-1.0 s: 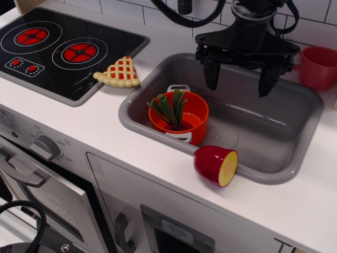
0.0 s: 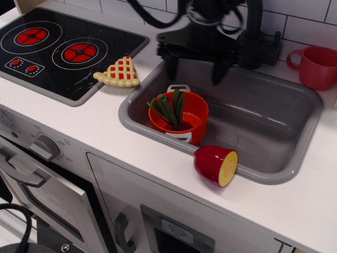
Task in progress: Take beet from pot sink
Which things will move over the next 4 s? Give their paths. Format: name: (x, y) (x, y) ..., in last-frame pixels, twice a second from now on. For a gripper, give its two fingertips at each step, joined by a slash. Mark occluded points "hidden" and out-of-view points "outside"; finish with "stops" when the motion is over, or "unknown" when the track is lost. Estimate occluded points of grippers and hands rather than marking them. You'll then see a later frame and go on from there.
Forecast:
purple toy beet with green leaves: (173, 116) (173, 116) (173, 116) (172, 118) (171, 112) (207, 86) (250, 108) (248, 118) (249, 116)
black robot gripper: (172, 80)/(215, 85) (148, 95)/(190, 102) (142, 108)/(183, 118) (157, 108)/(174, 112) (162, 97)/(174, 99) (203, 68)/(214, 70) (249, 93)/(261, 95) (244, 102)/(260, 104) (233, 91)/(274, 92)

